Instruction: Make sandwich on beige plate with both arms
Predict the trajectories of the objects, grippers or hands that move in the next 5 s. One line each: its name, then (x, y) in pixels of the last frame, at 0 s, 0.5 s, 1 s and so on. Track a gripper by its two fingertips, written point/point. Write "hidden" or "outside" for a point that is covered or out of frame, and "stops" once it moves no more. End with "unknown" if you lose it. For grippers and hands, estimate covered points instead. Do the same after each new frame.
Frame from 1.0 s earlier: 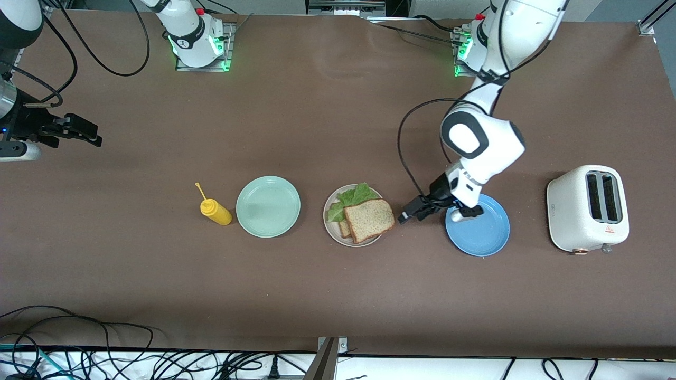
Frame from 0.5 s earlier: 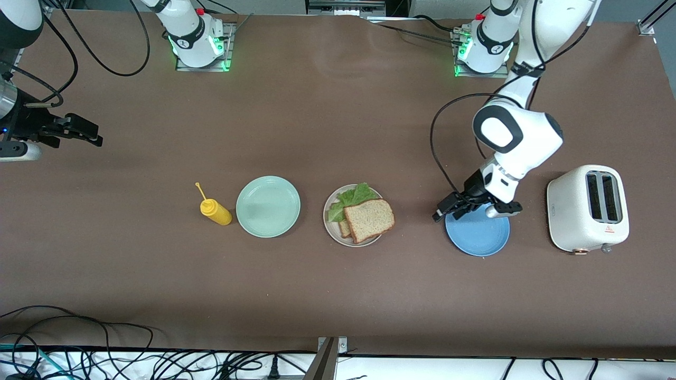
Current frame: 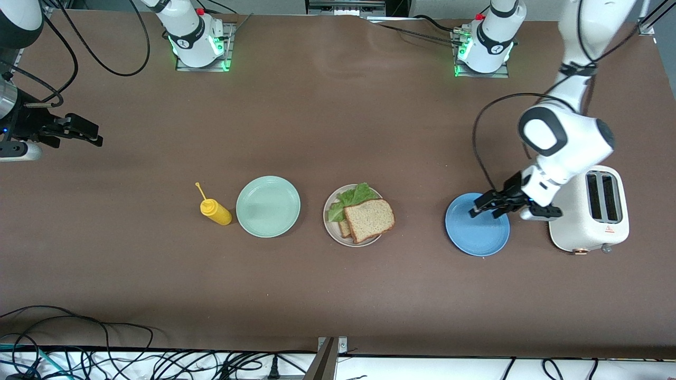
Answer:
robot's left gripper: (472, 215)/(493, 216) (517, 209)/(542, 212) (541, 205)/(572, 206) (545, 179)/(578, 178) (560, 140)/(601, 138) (574, 118)/(617, 116) (576, 111)/(620, 111) (586, 108)/(631, 110) (590, 107)/(637, 109) (587, 114)/(633, 116) (583, 115)/(628, 118)

